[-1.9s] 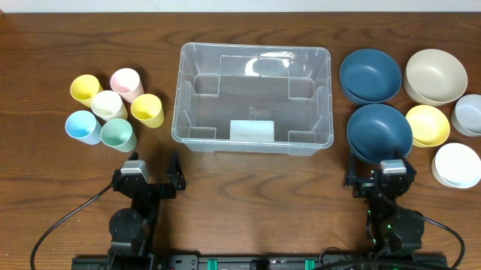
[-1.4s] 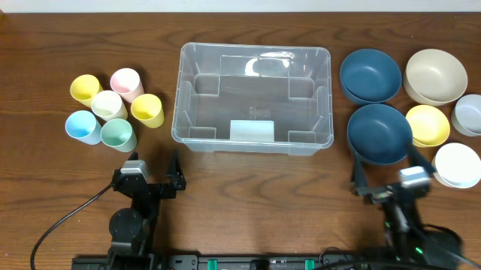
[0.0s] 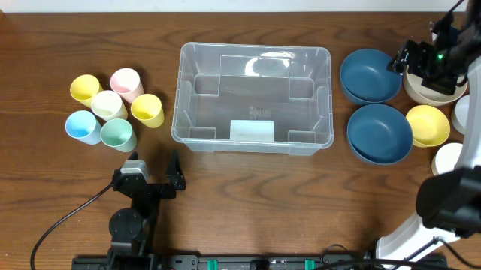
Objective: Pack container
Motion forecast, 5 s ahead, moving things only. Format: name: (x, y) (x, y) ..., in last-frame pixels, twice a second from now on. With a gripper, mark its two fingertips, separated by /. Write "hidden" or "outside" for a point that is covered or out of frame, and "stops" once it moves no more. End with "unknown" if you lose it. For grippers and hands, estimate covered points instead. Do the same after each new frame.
dark blue bowl: (371, 76) (371, 76) (371, 76) (371, 76) (367, 76) (347, 69) (318, 58) (288, 48) (280, 53) (284, 69) (284, 80)
robot's right gripper: (388, 67)/(421, 81) (385, 77)/(410, 86) (383, 86)/(399, 96) (385, 88)/(398, 97) (388, 91)/(391, 94) (390, 79)/(390, 79) (409, 31)/(409, 31) (329, 38)/(329, 38) (317, 56)/(317, 56) (318, 66)/(318, 66) (314, 77)/(314, 77)

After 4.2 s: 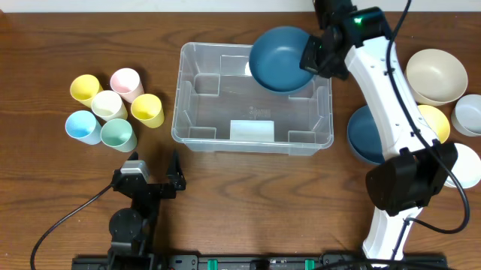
dark blue bowl: (283, 60) (285, 75) (283, 82) (282, 90) stops
dark blue bowl: (380, 134) (380, 134) (380, 134) (380, 134) (380, 134) (378, 132) (376, 128) (374, 124) (371, 122) stops
robot's right gripper: (316, 69)/(316, 69) (317, 68)/(317, 68) (312, 74)/(312, 74) (302, 72)/(320, 68) (323, 54)/(344, 53) (395, 71)/(414, 77) (383, 102)/(397, 109) (363, 106)/(371, 114) (358, 101)/(367, 111) (355, 85)/(368, 97) (353, 82)/(364, 92)

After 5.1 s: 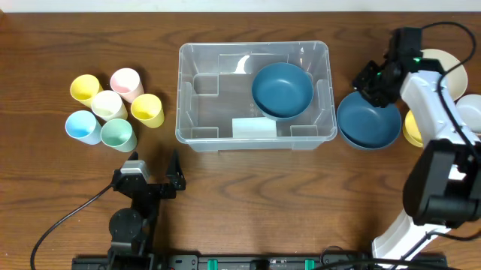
dark blue bowl: (369, 120) (371, 123) (384, 111) (383, 85) (361, 36) (312, 67) (283, 87) stops
small yellow bowl: (425, 126) (425, 126) (436, 125) stops
robot's right gripper: (350, 85)/(361, 95) (351, 94)/(357, 99) (358, 93)/(359, 93) (373, 56)/(373, 56) (311, 26)/(311, 26) (262, 70)/(262, 70) (252, 87)/(269, 79) (264, 55)/(287, 47) (405, 28)/(430, 34) (402, 52)/(426, 58) (398, 68)/(419, 73)

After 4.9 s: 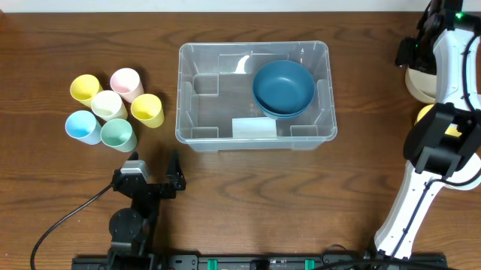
large beige bowl: (437, 76) (437, 78) (401, 52) (366, 26) (334, 41) (302, 67) (288, 79) (286, 82) (284, 85) stops
small yellow bowl: (438, 125) (438, 125) hidden hidden hidden (430, 137) stops
small white bowl: (457, 167) (458, 169) (459, 172) (460, 175) (460, 176) (460, 176) hidden hidden hidden hidden (461, 179)
robot's right gripper: (399, 64)/(421, 69) (406, 77)/(408, 77) (394, 70)/(394, 70) (338, 7)/(338, 7) (269, 74)/(269, 74) (266, 84)/(267, 83) (254, 89)/(275, 78) (286, 63)/(314, 53) (378, 79)/(407, 88) (394, 107)/(418, 119) (412, 119)/(435, 133)

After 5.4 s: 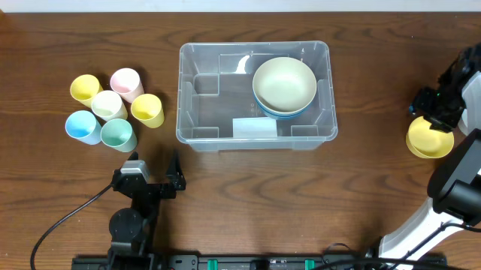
small yellow bowl: (430, 137) (430, 135) (430, 134) (408, 56) hidden (221, 75) (229, 86) stops
robot's right gripper: (408, 115)/(430, 126) (408, 129)/(413, 132) (412, 116)/(412, 116) (332, 25)/(332, 25) (200, 70)/(200, 70) (210, 89)/(210, 89) (214, 88)/(222, 81) (229, 59)/(248, 46) (397, 43)/(423, 50) (446, 72)/(470, 85) (459, 96)/(479, 107)

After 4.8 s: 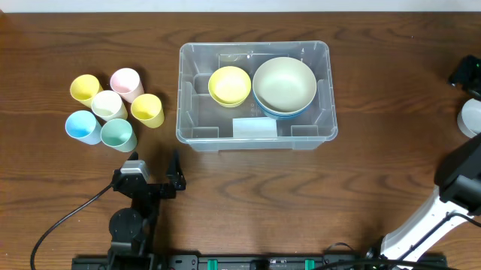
small light grey bowl: (477, 118) (477, 118) (478, 119) (479, 122) (478, 132) (462, 119) (395, 61) (292, 27) (224, 45) (217, 61) (223, 74)
robot's right gripper: (455, 84)/(478, 96) (461, 110)/(479, 121) (453, 116)/(471, 126) (454, 116)/(472, 125) (462, 122)/(466, 123) (449, 109)/(449, 109) (370, 47)/(370, 47) (270, 24)/(270, 24) (213, 73)/(213, 73) (213, 93)/(217, 88) (208, 100)/(226, 81)

